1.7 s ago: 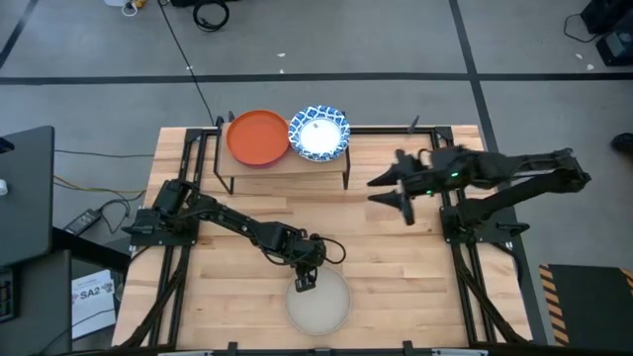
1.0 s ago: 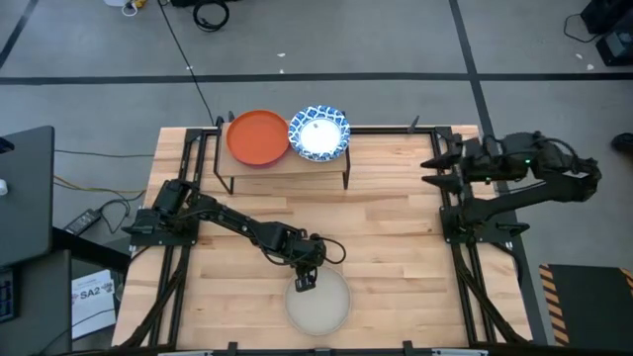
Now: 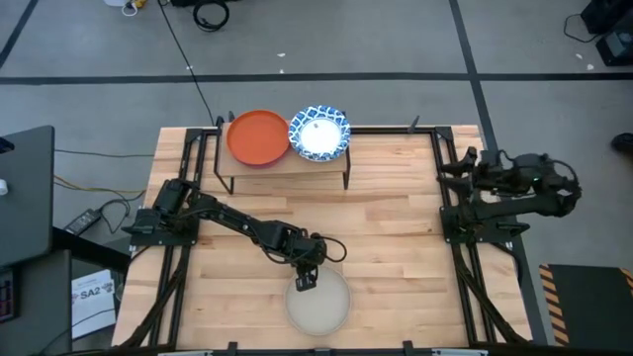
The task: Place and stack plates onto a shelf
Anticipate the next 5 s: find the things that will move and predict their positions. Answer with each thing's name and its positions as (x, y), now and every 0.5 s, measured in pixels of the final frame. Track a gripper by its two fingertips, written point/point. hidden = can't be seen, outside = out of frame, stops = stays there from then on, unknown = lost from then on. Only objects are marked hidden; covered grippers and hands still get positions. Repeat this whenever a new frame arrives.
beige plate: (318, 301) (318, 301) (318, 301) (318, 301) (318, 300) (318, 300) (315, 290) (313, 277) (294, 210) (269, 139) (262, 134)
robot's left gripper: (314, 267)/(314, 268) (314, 266)/(314, 267) (314, 266)/(314, 267) (314, 266)/(314, 267) (314, 267)/(314, 267) (314, 267)/(314, 268) (314, 263)/(314, 264) (307, 242)/(307, 242) (280, 184)/(280, 184) (246, 127)/(246, 127) (224, 111)/(224, 111)
robot's right gripper: (436, 178)/(436, 168) (420, 180)/(422, 170) (406, 186)/(408, 176) (398, 193)/(400, 183) (395, 194)/(397, 183) (393, 205)/(392, 194) stops

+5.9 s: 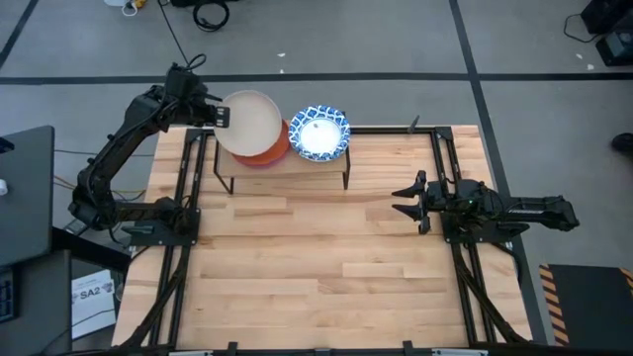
beige plate: (248, 124) (247, 127) (253, 132) stops
robot's left gripper: (218, 116)/(219, 116) (218, 116)/(220, 116) (217, 116)/(221, 116) (215, 116)/(224, 117) (242, 129)/(248, 133) (281, 153)/(283, 161) (290, 183)/(287, 194) (281, 187)/(278, 197) (268, 194)/(263, 205) (252, 206)/(248, 216) (234, 209)/(230, 219)

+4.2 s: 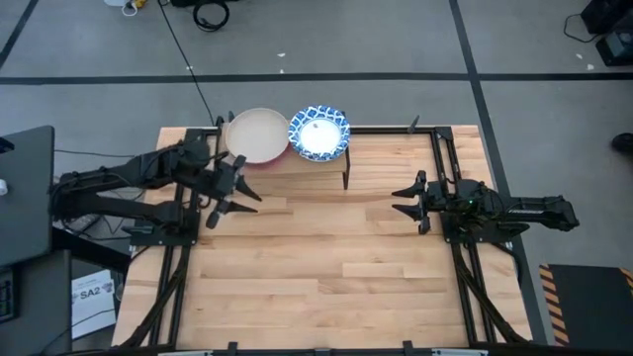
robot's left gripper: (262, 200)/(258, 210) (243, 208)/(239, 218) (231, 211)/(228, 221) (239, 214)/(235, 224) (243, 215)/(240, 224) (242, 220)/(239, 230) (245, 219)/(242, 228) (247, 216)/(245, 225) (247, 216)/(247, 216) stops

